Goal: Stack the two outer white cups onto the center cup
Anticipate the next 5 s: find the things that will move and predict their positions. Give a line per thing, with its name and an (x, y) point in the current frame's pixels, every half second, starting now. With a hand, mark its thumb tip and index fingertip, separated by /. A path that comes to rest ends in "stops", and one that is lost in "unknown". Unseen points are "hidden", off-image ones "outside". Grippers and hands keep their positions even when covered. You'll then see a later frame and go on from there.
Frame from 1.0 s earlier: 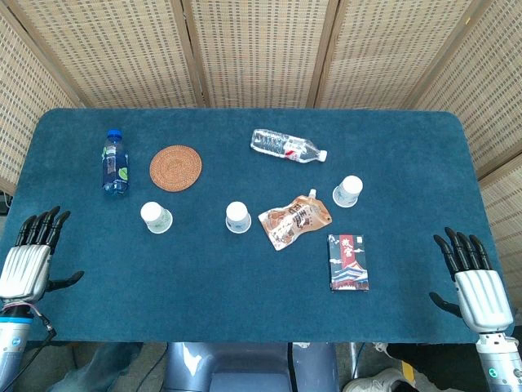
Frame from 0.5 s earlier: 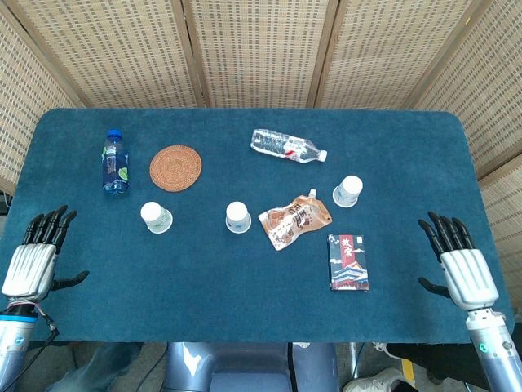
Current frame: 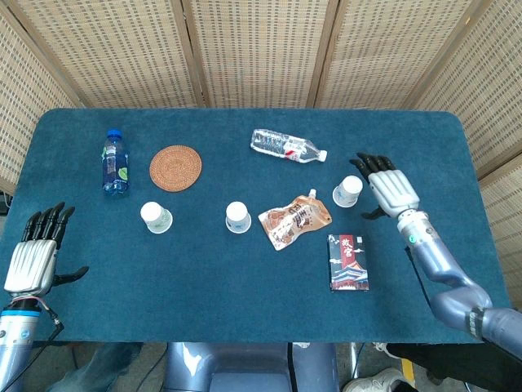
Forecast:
white paper cup with blue print: (347, 192) (347, 192) (347, 191) (337, 192) (296, 199) (255, 202) (236, 211) (235, 211) stops
left robot hand: (88, 267)/(74, 207) (87, 264)/(73, 206) (86, 263)/(71, 204) (88, 264)/(74, 205) (92, 267)/(80, 208) (92, 268)/(81, 209) (90, 267)/(77, 207) (90, 267)/(78, 207) (90, 266)/(80, 206) (100, 254)/(95, 196) (122, 237)/(129, 187)
right robot hand: (362, 215)/(350, 160) (349, 205)/(337, 162) (352, 201)/(344, 169) (340, 200)/(336, 176) (302, 209)/(292, 182) (261, 213)/(246, 185) (239, 221)/(225, 194) (242, 219)/(226, 189) (264, 212)/(238, 165) (346, 228)/(327, 176) (414, 267)/(409, 213)

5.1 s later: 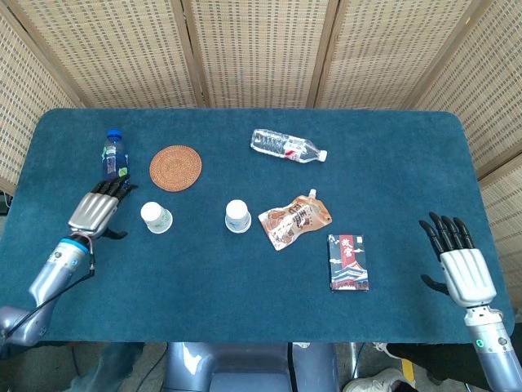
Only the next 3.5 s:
white paper cup with green print: (157, 217) (158, 217) (167, 209) (201, 197) (225, 202) (234, 207) (237, 214) (237, 214)
left robot hand: (127, 234)/(137, 186) (153, 228)/(161, 201) (164, 220)/(170, 194) (197, 209)/(204, 183) (222, 212)/(227, 186) (230, 215)/(238, 185) (221, 219)/(233, 173) (206, 216)/(218, 158)
right robot hand: (422, 276)/(419, 221) (423, 274)/(422, 220) (421, 276)/(418, 223) (417, 281)/(412, 228) stops

